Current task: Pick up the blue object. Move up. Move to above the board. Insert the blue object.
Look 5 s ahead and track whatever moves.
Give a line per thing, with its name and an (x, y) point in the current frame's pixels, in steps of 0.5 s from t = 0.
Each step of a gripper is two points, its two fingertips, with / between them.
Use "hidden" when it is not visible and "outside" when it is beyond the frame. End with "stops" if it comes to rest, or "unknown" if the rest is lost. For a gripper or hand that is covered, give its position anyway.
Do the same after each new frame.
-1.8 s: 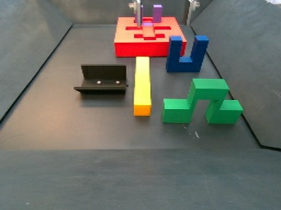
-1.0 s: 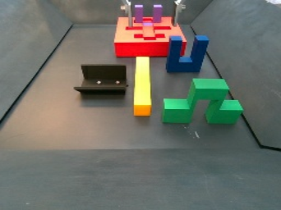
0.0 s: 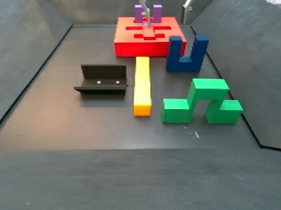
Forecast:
blue U-shaped block: (187, 55) (187, 55) (187, 55) (187, 55) (186, 54) (185, 53) (185, 53) (185, 53) (185, 49) (193, 16) hidden
gripper: (149, 25)/(181, 23) (152, 31)/(183, 29) (154, 36)/(184, 34) (154, 42)/(184, 39) (157, 47)/(186, 45) (165, 46)/(178, 45) (165, 46)/(178, 45) (165, 46)/(178, 45) (163, 43)/(176, 42) (169, 7)/(184, 6) outside

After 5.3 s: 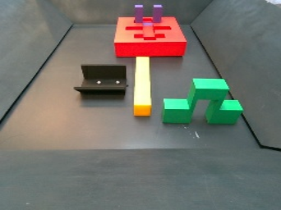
blue U-shaped block: hidden hidden hidden hidden (144, 2) (144, 8) (144, 13) (145, 16) (146, 18) (148, 19) (149, 20)
gripper: outside outside outside outside outside outside (126, 6)/(137, 5) (126, 8)/(138, 8) (130, 9)/(142, 9) stops

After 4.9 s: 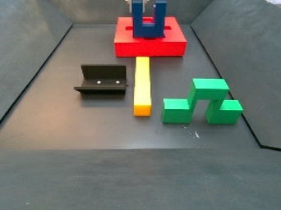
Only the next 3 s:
blue U-shaped block: (149, 20) (149, 20) (150, 20) (150, 21) (151, 22) (151, 23) (151, 27)
gripper: (131, 11)/(142, 11) (131, 11)/(143, 11) (131, 11)/(142, 11) (127, 11)/(139, 12) (133, 12)/(144, 12) (133, 12)/(145, 12) (133, 18)/(145, 19)

